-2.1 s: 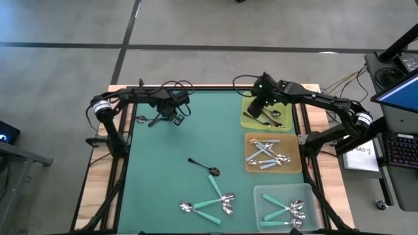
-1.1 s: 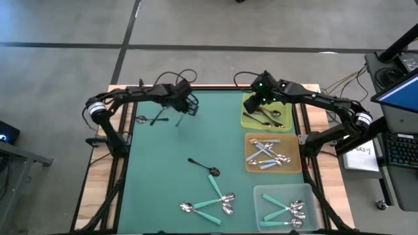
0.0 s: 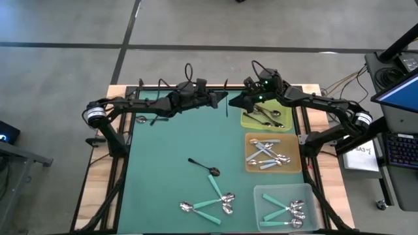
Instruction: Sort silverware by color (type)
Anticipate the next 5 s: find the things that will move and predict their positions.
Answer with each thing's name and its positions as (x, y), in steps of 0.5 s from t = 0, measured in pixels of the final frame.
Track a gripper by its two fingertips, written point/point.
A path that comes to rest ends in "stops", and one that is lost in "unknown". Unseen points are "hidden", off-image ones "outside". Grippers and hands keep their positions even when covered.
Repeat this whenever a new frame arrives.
black metal spoon: (227, 97) (228, 94) (230, 93) (234, 92) (252, 101) (262, 114) (260, 115) stops
black metal spoon: (160, 113) (160, 113) (160, 113) (160, 113) (160, 113) (160, 113) (160, 113) (160, 113) (161, 113) (163, 112) (193, 99)
robot's left gripper: (227, 92)/(227, 92) (229, 89)/(229, 89) (232, 88)/(232, 88) (230, 90)/(231, 91) (226, 95)/(228, 96) (184, 110)/(187, 112) (164, 106)/(167, 108) (156, 112)/(159, 113) (159, 112)/(162, 114) (162, 115)/(162, 115) (199, 97)/(199, 97)
robot's right gripper: (228, 104)/(229, 102) (228, 101)/(228, 99) (227, 99)/(227, 98) (230, 94)/(230, 94) (259, 107)/(259, 107) (263, 110)/(263, 110) (262, 111)/(263, 110) (262, 113)/(265, 110) (261, 112)/(264, 109) (258, 107)/(261, 105) (255, 104)/(257, 102)

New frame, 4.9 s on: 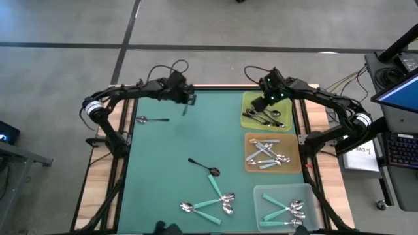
black metal spoon: (188, 101) (213, 93) (216, 92) (215, 94) (216, 96) (226, 102) (238, 113) (227, 114) stops
robot's left gripper: (188, 101)/(188, 101) (214, 95)/(214, 95) (216, 93)/(216, 93) (216, 96)/(216, 96) (215, 96)/(215, 96) (220, 105)/(221, 105) (195, 116)/(196, 117) (180, 116)/(181, 117) (178, 117)/(180, 118) (178, 115)/(179, 116) (169, 113)/(170, 114)
robot's right gripper: (256, 104)/(259, 103) (234, 102)/(236, 101) (221, 106)/(223, 104) (214, 105)/(216, 102) (214, 105)/(214, 105) (222, 102)/(222, 102) (249, 116)/(249, 116) (246, 110)/(246, 110) (228, 116)/(230, 114) (227, 112)/(229, 110) (224, 114)/(226, 112)

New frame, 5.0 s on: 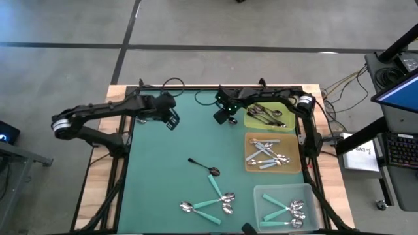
black metal spoon: (227, 114) (227, 113) (233, 109) (260, 111) (269, 118) stops
black metal spoon: (151, 119) hidden (151, 119) (151, 119) (151, 119) (151, 119) (151, 119) (151, 119) (153, 119) (167, 119) (180, 117)
robot's left gripper: (169, 113)/(170, 114) (161, 117)/(162, 118) (161, 107)/(162, 107) (160, 104)/(161, 105) (158, 108)/(160, 109) (153, 116)/(155, 117) (153, 119)/(155, 120) (154, 118)/(156, 119) (154, 117)/(155, 119) (157, 120)/(157, 120) (184, 114)/(184, 114)
robot's right gripper: (224, 114)/(226, 112) (226, 114)/(226, 114) (232, 108)/(232, 108) (263, 113)/(263, 113) (268, 120)/(270, 118) (262, 111)/(267, 107) (262, 110)/(266, 106) (261, 109)/(265, 106) (260, 108)/(264, 105) (259, 107)/(263, 105) (257, 108)/(260, 106)

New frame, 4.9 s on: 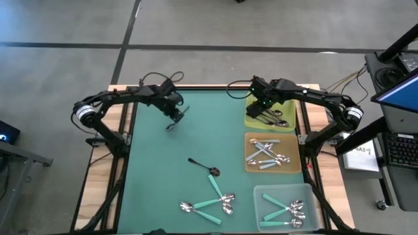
black metal spoon: (177, 119) (191, 111) (206, 103) (215, 99) (218, 100) (220, 101) (229, 106) (233, 110) stops
robot's left gripper: (180, 118)/(180, 118) (198, 99)/(198, 99) (211, 91)/(211, 91) (221, 97)/(221, 97) (224, 98)/(224, 98) (224, 96)/(224, 96) (223, 96)/(223, 96) (221, 97)/(221, 97) (209, 104)/(209, 104) (191, 108)/(191, 108) (176, 110)/(176, 110)
robot's right gripper: (259, 107)/(262, 105) (230, 104)/(233, 103) (222, 87)/(226, 87) (223, 86)/(227, 86) (224, 85)/(227, 84) (225, 85)/(225, 85) (233, 88)/(233, 88) (254, 88)/(254, 88) (245, 97)/(246, 96) (233, 102)/(233, 99) (235, 108)/(234, 106)

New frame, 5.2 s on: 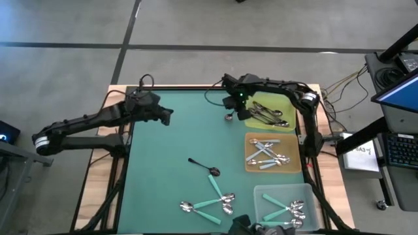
black metal spoon: (261, 117) (261, 117) (261, 117) (260, 117) (259, 117) (260, 116) (259, 116) (258, 121) (261, 126) stops
black metal spoon: (270, 118) (270, 118) (270, 118) (269, 118) (269, 119) (270, 118) (269, 117) (266, 123) (269, 127) stops
black metal spoon: (269, 109) (269, 109) (269, 109) (268, 109) (268, 110) (269, 108) (268, 107) (263, 113) (264, 121) (269, 120) (269, 120)
robot's left gripper: (173, 111)/(173, 111) (172, 111)/(172, 111) (172, 111)/(172, 111) (172, 111)/(172, 111) (172, 111)/(172, 111) (174, 112)/(174, 112) (176, 113)/(176, 113) (177, 114)/(177, 114) (178, 117)/(178, 117) stops
robot's right gripper: (235, 110)/(235, 108) (235, 109)/(234, 107) (236, 112)/(235, 110) (234, 112)/(232, 108) (230, 110)/(228, 106) (233, 111)/(230, 109) (233, 117)/(230, 114) (229, 124)/(227, 121) (236, 114)/(234, 111) (243, 110)/(241, 107) (229, 114)/(228, 110)

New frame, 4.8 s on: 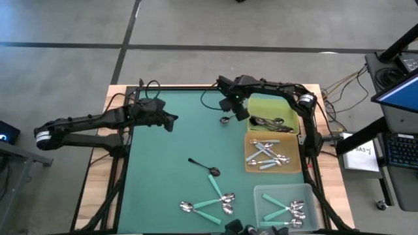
black metal spoon: (233, 116) (233, 116) (233, 115) (222, 122) (219, 123) (218, 126) (220, 127) (222, 126) (223, 125) (225, 124) (237, 112)
robot's right gripper: (233, 110)/(231, 107) (229, 117)/(227, 113) (229, 121)/(228, 118) (217, 128)/(215, 124) (215, 128)/(213, 125) (215, 129)/(215, 129) (215, 124)/(215, 124) (218, 128)/(218, 126) (223, 129)/(223, 126) (225, 129)/(225, 129) (232, 112)/(232, 112)

